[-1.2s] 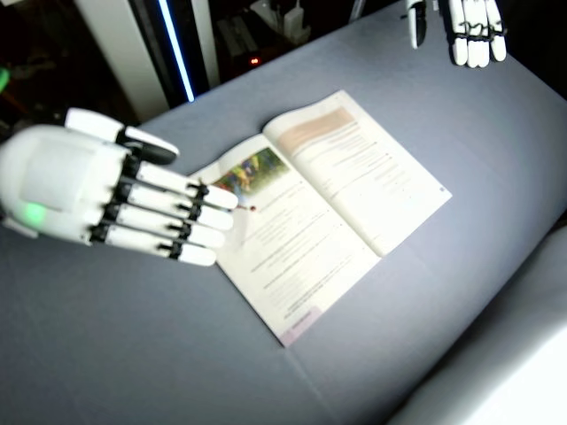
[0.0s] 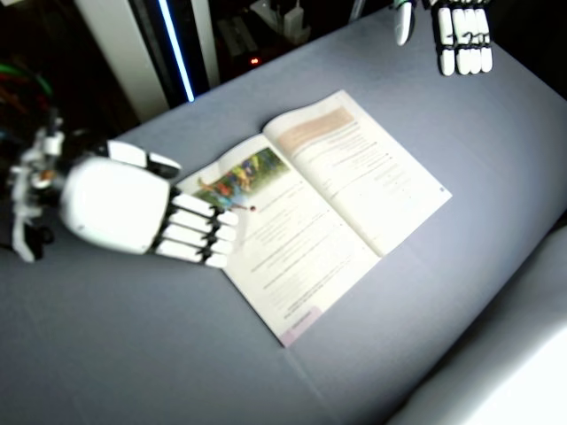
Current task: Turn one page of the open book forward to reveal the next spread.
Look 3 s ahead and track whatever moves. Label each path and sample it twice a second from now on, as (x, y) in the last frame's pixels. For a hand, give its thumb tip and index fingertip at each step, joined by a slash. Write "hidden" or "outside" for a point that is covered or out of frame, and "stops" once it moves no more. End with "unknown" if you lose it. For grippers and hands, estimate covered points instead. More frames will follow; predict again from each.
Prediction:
printed book page: (274, 235) (304, 220) (334, 204) (351, 191) (360, 179) (359, 169) (357, 170)
left white robot hand: (178, 169)/(236, 220) (211, 155)/(265, 200) (244, 142)/(295, 181) (275, 112)/(319, 138) (304, 72)/(340, 78) (316, 15)/(351, 15) (292, 10)/(356, 25)
right white robot hand: (401, 42)/(448, 73) (402, 41)/(450, 71) (403, 40)/(452, 69) (408, 38)/(459, 66) (416, 37)/(471, 63) (417, 36)/(472, 62) (417, 30)/(477, 53)

